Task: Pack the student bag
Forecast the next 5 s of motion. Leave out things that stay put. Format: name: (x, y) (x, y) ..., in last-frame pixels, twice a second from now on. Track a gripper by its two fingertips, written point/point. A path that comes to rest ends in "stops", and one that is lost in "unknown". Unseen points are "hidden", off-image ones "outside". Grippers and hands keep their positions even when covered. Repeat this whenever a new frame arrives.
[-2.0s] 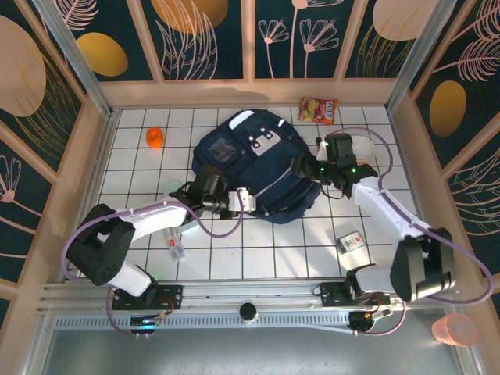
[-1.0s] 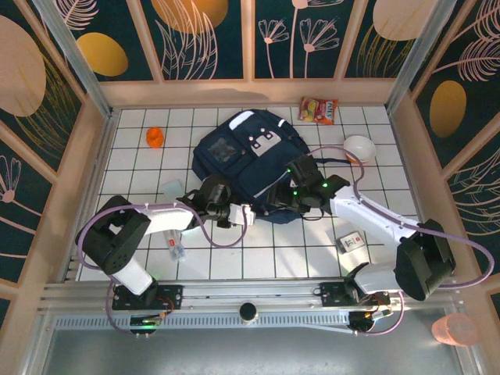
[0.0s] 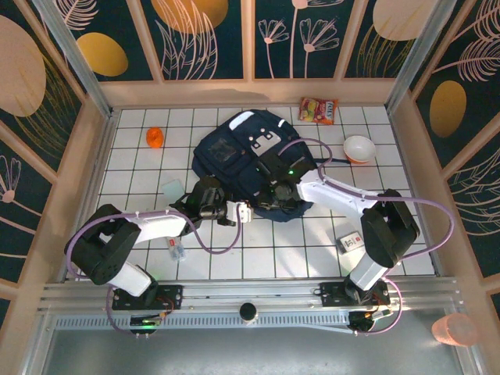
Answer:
navy blue backpack: (255, 164) (255, 163) (253, 165) (252, 166) (256, 166) (251, 167) (247, 168) (244, 168) (243, 170) stops
robot's left gripper: (249, 207)/(249, 207) (249, 205)/(249, 205) (247, 202)/(247, 202) (265, 202)/(266, 220) (263, 209)/(263, 209) (258, 198)/(260, 215) (270, 206)/(270, 206) (259, 198)/(259, 198) (260, 200)/(260, 200) (258, 204)/(258, 204) (258, 206)/(258, 206)
robot's right gripper: (265, 202)/(276, 204) (275, 200)/(276, 200) (298, 193)/(298, 193) (288, 195)/(289, 196) (300, 191)/(301, 191) (293, 194)/(293, 194) (282, 196)/(282, 196) (279, 187)/(279, 187) (276, 186)/(277, 187) (273, 184)/(278, 184) (278, 198)/(289, 192)

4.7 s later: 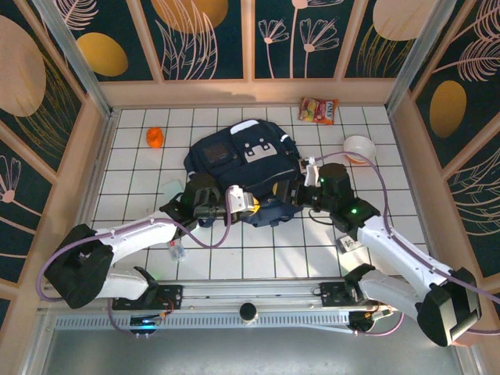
robot's left gripper: (258, 204)/(258, 204) (257, 207)/(257, 207) (258, 207)/(258, 207) (258, 205)/(258, 205) (258, 205)/(258, 205) (248, 198)/(248, 198) (252, 196)/(252, 219) (255, 214)/(255, 222) (255, 219)/(255, 219) (256, 219)/(256, 219) (254, 212)/(254, 212)
robot's right gripper: (274, 188)/(280, 189) (279, 201)/(290, 189) (271, 209)/(275, 199) (274, 207)/(276, 202) (273, 204)/(273, 204) (289, 197)/(289, 197) (276, 208)/(276, 208) (279, 203)/(284, 201) (279, 209)/(289, 212) (274, 204)/(284, 202) (269, 205)/(275, 202)

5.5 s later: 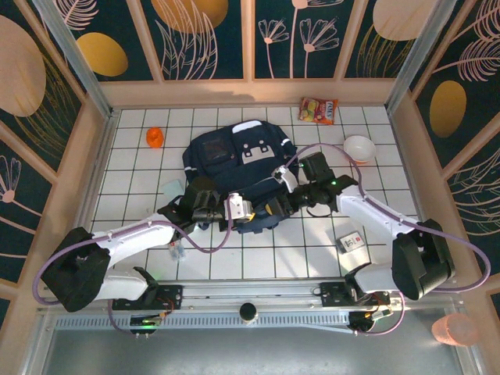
robot's left gripper: (253, 212)/(253, 212) (253, 208)/(253, 208) (244, 205)/(244, 208) (256, 201)/(259, 226) (257, 213)/(258, 215) (247, 201)/(248, 201) (246, 197)/(247, 197) (247, 193)/(247, 193) stops
robot's right gripper: (266, 209)/(271, 205) (277, 197)/(277, 197) (295, 189)/(295, 189) (280, 196)/(286, 195) (285, 195)/(292, 193) (280, 196)/(287, 190) (259, 219)/(264, 213) (277, 193)/(291, 188) (254, 195)/(268, 195) (265, 191)/(267, 191) (296, 183)/(296, 183)

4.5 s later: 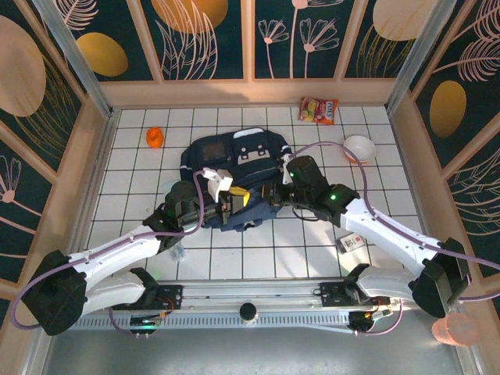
navy blue backpack: (236, 178) (240, 181) (244, 183) (245, 189) (246, 196) (246, 196) (245, 197) (244, 198) (243, 197) (243, 193) (243, 188)
robot's left gripper: (247, 193)/(248, 193) (249, 192)/(249, 192) (251, 197)/(251, 197) (251, 200)/(251, 200) (244, 179)/(256, 201) (253, 200)/(257, 226) (261, 215)/(261, 215) (247, 207)/(247, 207) (246, 207)/(246, 207) (247, 208)/(247, 208) (245, 193)/(245, 193)
robot's right gripper: (265, 191)/(267, 191) (296, 183)/(296, 183) (306, 175)/(306, 175) (312, 166)/(320, 169) (311, 170)/(323, 173) (311, 176)/(323, 178) (313, 174)/(325, 176) (302, 178)/(319, 171) (289, 192)/(295, 177) (286, 190)/(288, 185) (290, 182)/(291, 181)

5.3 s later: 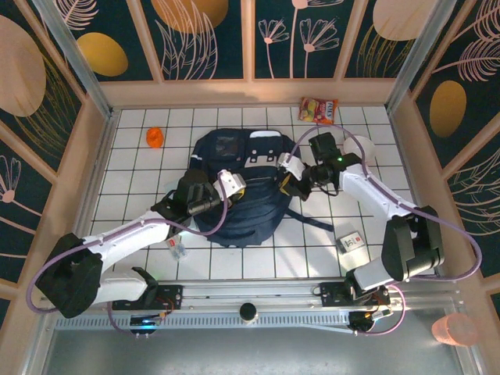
navy blue backpack: (243, 186) (245, 183) (248, 181) (252, 178) (255, 178) (256, 180) (254, 180) stops
robot's left gripper: (241, 187)/(241, 187) (249, 178)/(249, 178) (258, 171)/(258, 171) (264, 159)/(264, 159) (267, 159)/(267, 159) (271, 160)/(271, 160) (253, 146)/(264, 150) (243, 192)/(253, 196) (245, 196)/(256, 199) (253, 185)/(254, 185) (242, 187)/(253, 189)
robot's right gripper: (282, 188)/(282, 188) (265, 200)/(265, 200) (267, 197)/(267, 197) (257, 204)/(257, 204) (266, 189)/(281, 194) (267, 186)/(279, 190) (275, 178)/(275, 178) (261, 165)/(262, 165) (258, 163)/(258, 163) (258, 161)/(259, 161) (264, 158)/(264, 159)

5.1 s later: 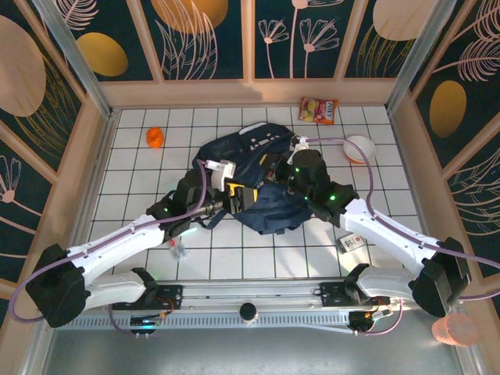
navy blue backpack: (253, 177) (254, 178) (254, 178) (253, 178) (253, 177) (259, 178) (264, 180) stops
robot's left gripper: (245, 189)/(256, 192) (247, 192)/(258, 195) (243, 200)/(254, 201) (252, 192)/(260, 193) (255, 190)/(255, 190) (241, 187)/(241, 187) (233, 186)/(233, 186) (217, 162)/(220, 162) (179, 181)/(201, 169) (169, 205)/(188, 194) (170, 196)/(183, 189)
robot's right gripper: (264, 159)/(264, 159) (264, 160)/(264, 160) (264, 156)/(264, 156) (261, 155)/(262, 155) (262, 154)/(262, 154) (268, 152)/(269, 152) (279, 142)/(279, 143) (279, 141)/(279, 141) (270, 135)/(270, 135) (266, 135)/(266, 136) (265, 136)/(265, 136)

